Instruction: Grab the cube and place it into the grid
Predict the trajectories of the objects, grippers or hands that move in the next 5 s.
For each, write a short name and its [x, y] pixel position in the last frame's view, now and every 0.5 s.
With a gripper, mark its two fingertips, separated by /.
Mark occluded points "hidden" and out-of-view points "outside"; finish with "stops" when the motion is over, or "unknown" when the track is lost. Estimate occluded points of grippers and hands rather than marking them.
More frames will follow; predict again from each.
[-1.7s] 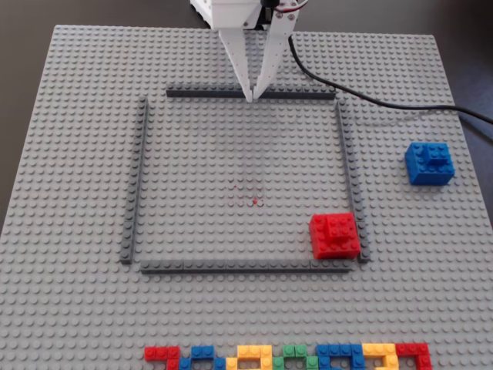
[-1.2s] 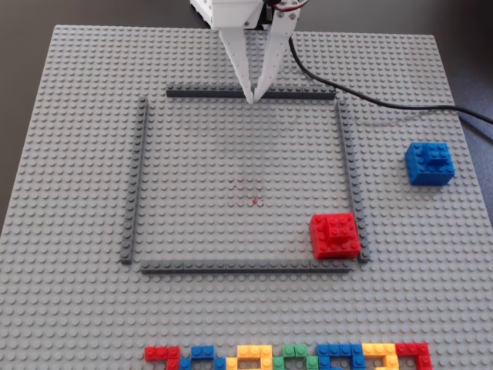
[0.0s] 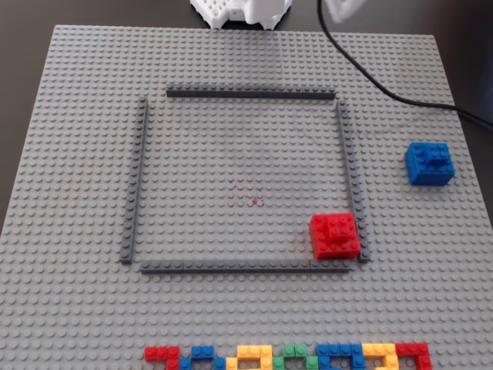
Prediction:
white robot gripper: [336, 22]/[340, 20] [421, 48]/[428, 44] [458, 99]/[465, 96] [436, 131]/[488, 130] [429, 139]/[487, 139] [423, 146]/[479, 146] [422, 152]/[477, 152] [424, 155]/[479, 155] [425, 158]/[481, 157] [426, 159]/[471, 158] [426, 159]/[456, 157]

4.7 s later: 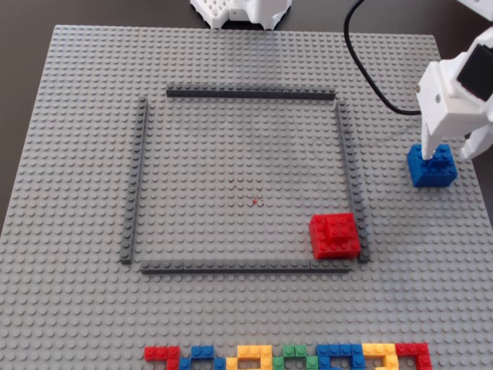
blue brick cube: [431, 165] [431, 166] [440, 122] [391, 85] [320, 98] [299, 165] [287, 208] [287, 223] [289, 234] [297, 234] [297, 235]
white robot gripper: [426, 159]/[464, 158] [426, 160]/[451, 156] [434, 113]/[462, 107] [380, 73]/[411, 66] [307, 84]/[338, 80] [286, 154]/[317, 150] [274, 200]/[305, 195] [274, 214]/[305, 210] [276, 226]/[307, 222] [284, 226]/[315, 223] [283, 229]/[315, 226]

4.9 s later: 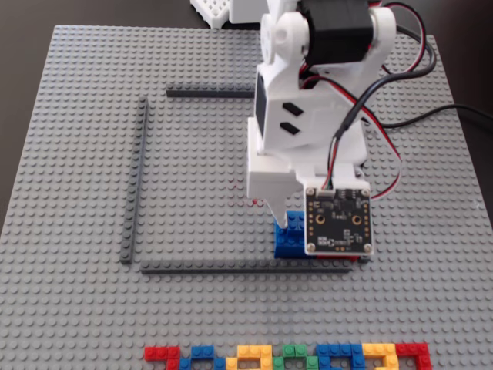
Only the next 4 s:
white robot gripper: [283, 228]/[314, 225] [282, 230]/[319, 228] [281, 220]/[323, 219] [284, 195]/[325, 193] [294, 123]/[314, 120] [293, 49]/[299, 45] [267, 64]/[274, 60] [240, 97]/[246, 94] [238, 107]/[245, 103]

